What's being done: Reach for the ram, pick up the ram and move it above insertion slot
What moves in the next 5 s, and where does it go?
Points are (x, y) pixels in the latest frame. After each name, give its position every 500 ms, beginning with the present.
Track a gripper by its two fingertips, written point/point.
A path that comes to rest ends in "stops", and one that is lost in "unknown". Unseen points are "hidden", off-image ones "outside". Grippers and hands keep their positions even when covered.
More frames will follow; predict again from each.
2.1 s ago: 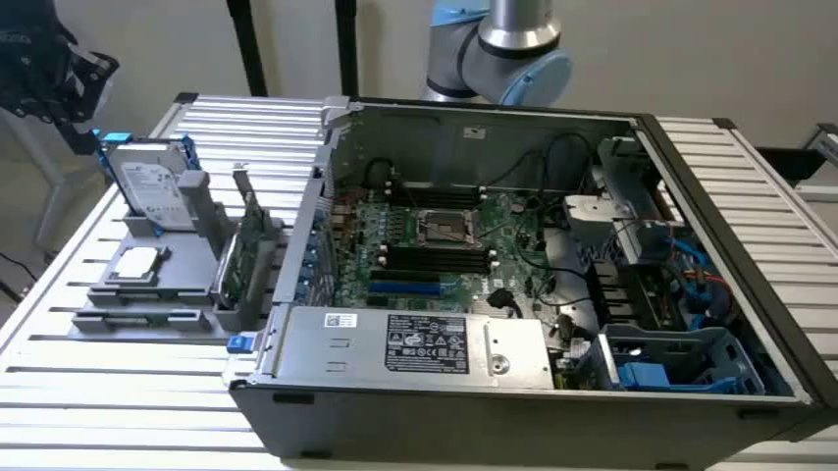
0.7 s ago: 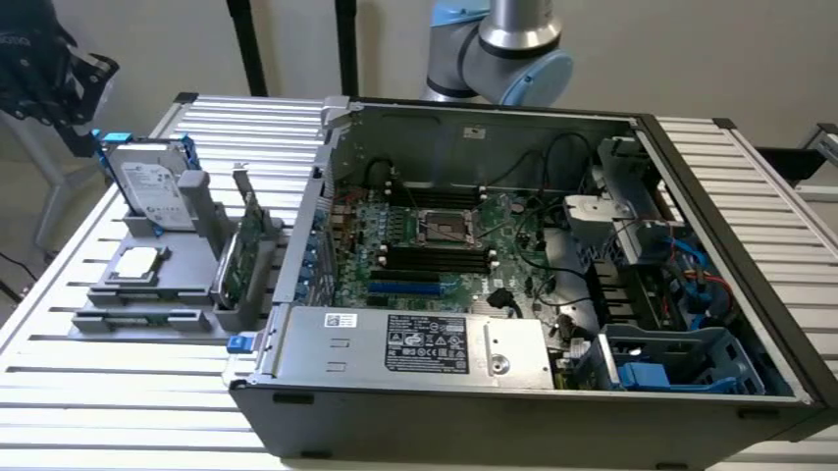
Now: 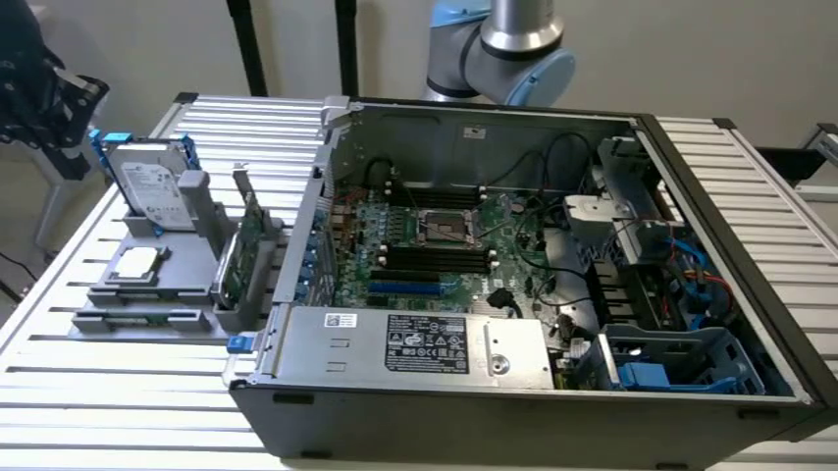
gripper: (82, 166)/(81, 166) (80, 181)/(79, 181) (86, 190)/(86, 190) (87, 191)/(86, 191) (87, 192)/(86, 192) (87, 194)/(86, 194) (87, 195)/(86, 195) stops

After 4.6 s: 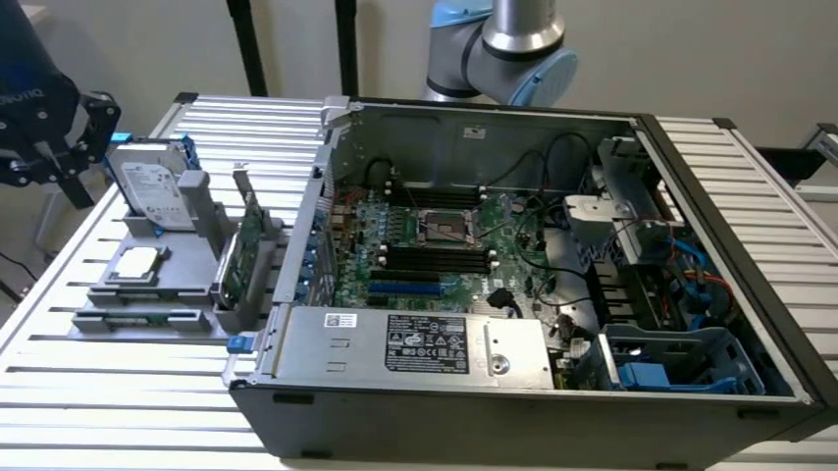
gripper: (87, 200)/(86, 200) (87, 202)/(86, 202) (87, 204)/(87, 204) (88, 206)/(87, 206) (89, 208)/(88, 208) (89, 210)/(89, 210) (90, 211)/(90, 212) (91, 213)/(91, 213) stops

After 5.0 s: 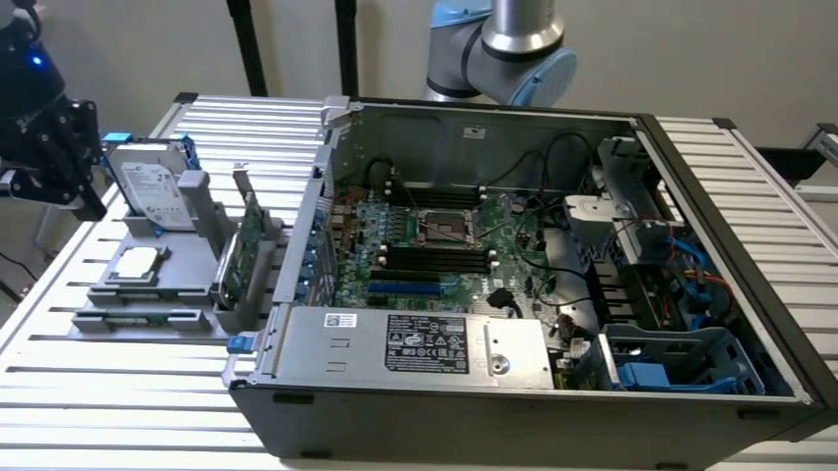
gripper: (96, 216)/(96, 216) (97, 216)/(97, 216) (99, 212)/(94, 221) (103, 208)/(91, 228) (106, 216)/(94, 236) (108, 225)/(97, 246) (110, 234)/(99, 255) (113, 243)/(102, 264) (116, 250)/(105, 272) (119, 257)/(108, 279) (122, 263)/(112, 285)

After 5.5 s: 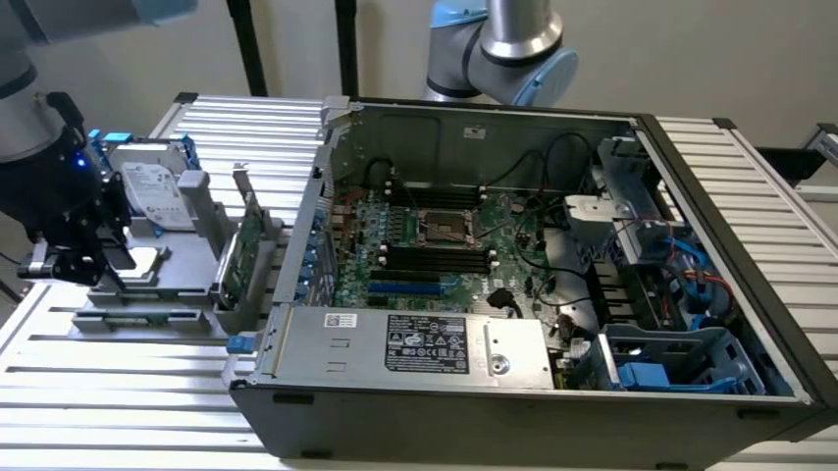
gripper: (125, 269)/(115, 290) (129, 274)/(119, 295) (132, 279)/(123, 300) (135, 285)/(126, 305) (138, 289)/(129, 310) (141, 294)/(133, 315) (144, 299)/(136, 320) (147, 304)/(139, 324) (149, 308)/(141, 328) stops

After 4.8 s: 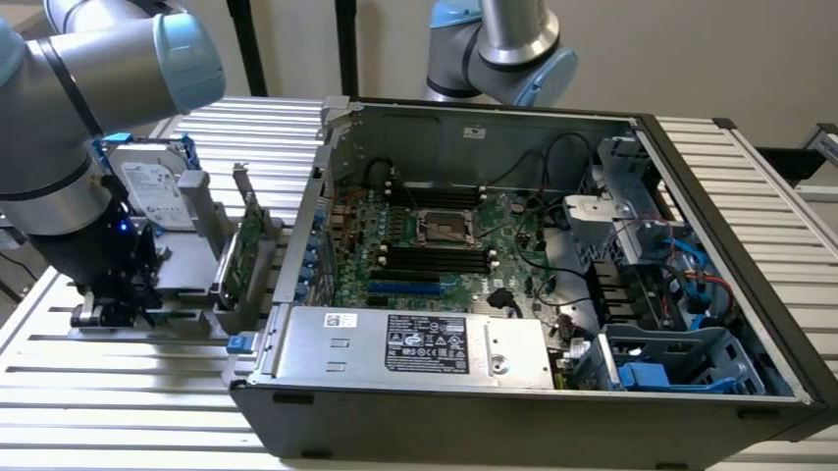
green RAM stick: (139, 319) (140, 317) (140, 317) (140, 317) (140, 317) (140, 316) (139, 314) (136, 312) (134, 308) (130, 303) (126, 295)
gripper: (152, 310)/(144, 330) (150, 315)/(146, 325) (149, 319)/(147, 321) (149, 318)/(148, 321) (149, 318)/(148, 321) (149, 317)/(148, 320) (149, 316)/(148, 319) (148, 315)/(147, 318) (147, 312)/(146, 315) (144, 307)/(143, 310) (139, 299)/(138, 302)

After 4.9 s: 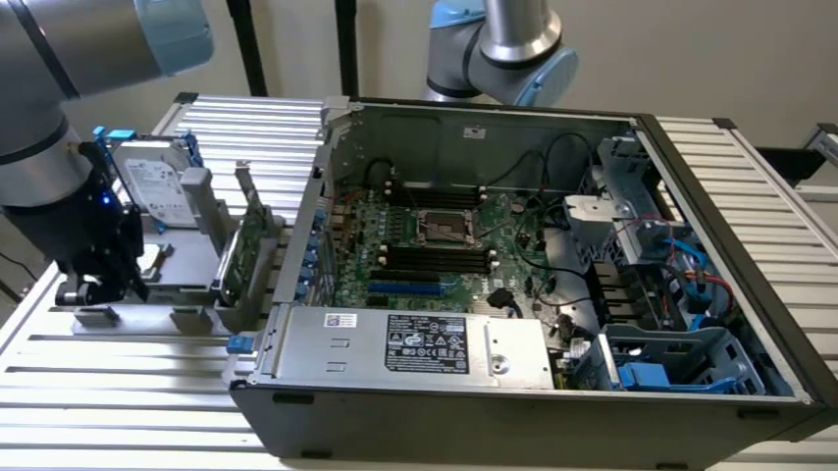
green RAM stick: (127, 297) (122, 287) (124, 275) (134, 259) (145, 243) (159, 228) (173, 213) (187, 198) (212, 192) (238, 192) (265, 192)
gripper: (140, 301)/(139, 304) (133, 290)/(132, 293) (132, 277)/(131, 280) (143, 264)/(142, 267) (157, 249)/(156, 252) (172, 232)/(171, 235) (188, 215)/(187, 218) (206, 197)/(205, 200) (230, 191)/(229, 195) (257, 192)/(256, 195) (283, 192)/(283, 195)

